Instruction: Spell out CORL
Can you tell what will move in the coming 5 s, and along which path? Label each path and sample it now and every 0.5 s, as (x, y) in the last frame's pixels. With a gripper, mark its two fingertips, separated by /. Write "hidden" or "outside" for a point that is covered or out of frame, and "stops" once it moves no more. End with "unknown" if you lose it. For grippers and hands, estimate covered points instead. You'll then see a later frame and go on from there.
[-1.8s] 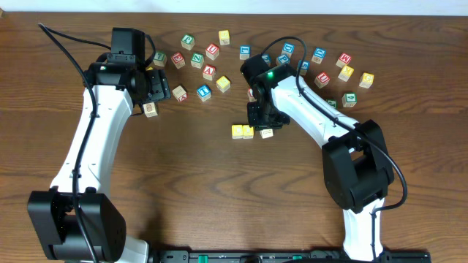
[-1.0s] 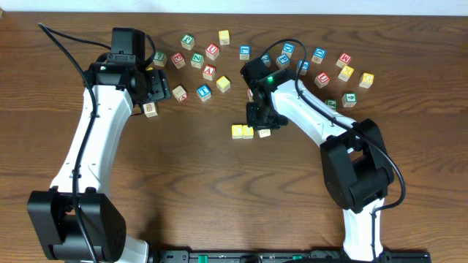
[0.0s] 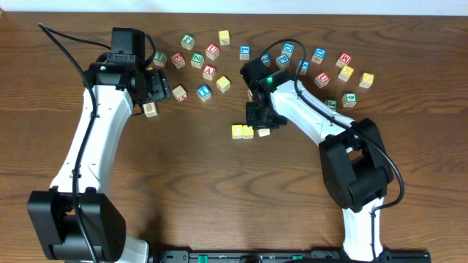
robot's right gripper: (258, 125)/(266, 125) (257, 127)/(267, 126) (256, 127)/(269, 126) (269, 113)/(273, 113) (267, 132)/(267, 132) (270, 146)/(270, 146) (267, 145)/(267, 145) (265, 142)/(265, 142) (264, 139)/(264, 139) (264, 141)/(264, 141) (273, 122)/(273, 122)

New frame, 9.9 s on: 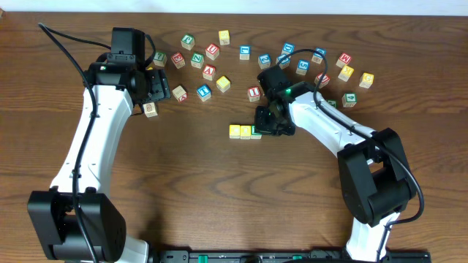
robot's right gripper: (265, 131)/(265, 131) (264, 130)/(264, 130) (264, 130)/(264, 130) (272, 110)/(288, 111) (266, 47)/(288, 47) (243, 14)/(264, 12) (238, 41)/(255, 39) (236, 50)/(252, 48) (237, 48)/(250, 47) (241, 50)/(248, 49) (245, 55)/(252, 54)

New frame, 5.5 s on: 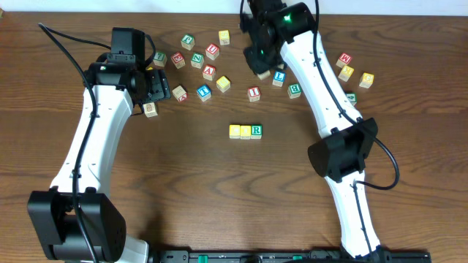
blue L block: (263, 72) (270, 102) (273, 113) (276, 119) (276, 119) hidden hidden hidden hidden (287, 133) (288, 142)
robot's right gripper: (257, 70)/(264, 66) (266, 105)/(273, 101) (266, 111)/(273, 106) (265, 111)/(271, 106) (264, 101)/(274, 96) (282, 102)/(296, 98) (272, 118)/(289, 114) (272, 126)/(285, 125) (274, 124)/(282, 123) (282, 136)/(289, 135) (285, 149)/(292, 148)

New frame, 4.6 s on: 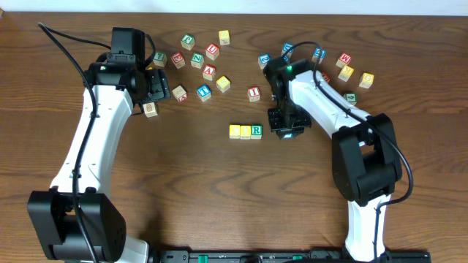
blue L block: (287, 133) (288, 144) (286, 145) (283, 143) stops
robot's right gripper: (283, 137)/(290, 136) (285, 151)/(292, 150) (283, 156)/(290, 155) (276, 152)/(290, 150) (270, 138)/(287, 135) (278, 120)/(294, 117) (271, 131)/(275, 130) (272, 135)/(277, 134) (270, 141)/(272, 141) (272, 144)/(274, 144) (273, 141)/(276, 141)

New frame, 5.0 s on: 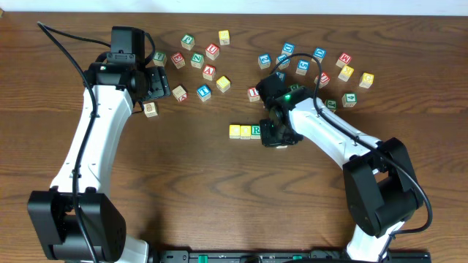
blue L block: (282, 141) hidden hidden hidden hidden (298, 134) (298, 134) (295, 134) (291, 133) stops
robot's right gripper: (273, 141)/(276, 141) (270, 141)/(274, 141) (279, 146)/(282, 146) (291, 145)/(291, 145) (302, 141)/(302, 141) (311, 130)/(315, 130) (315, 136)/(318, 136) (306, 139)/(310, 139) (298, 139)/(302, 139) stops

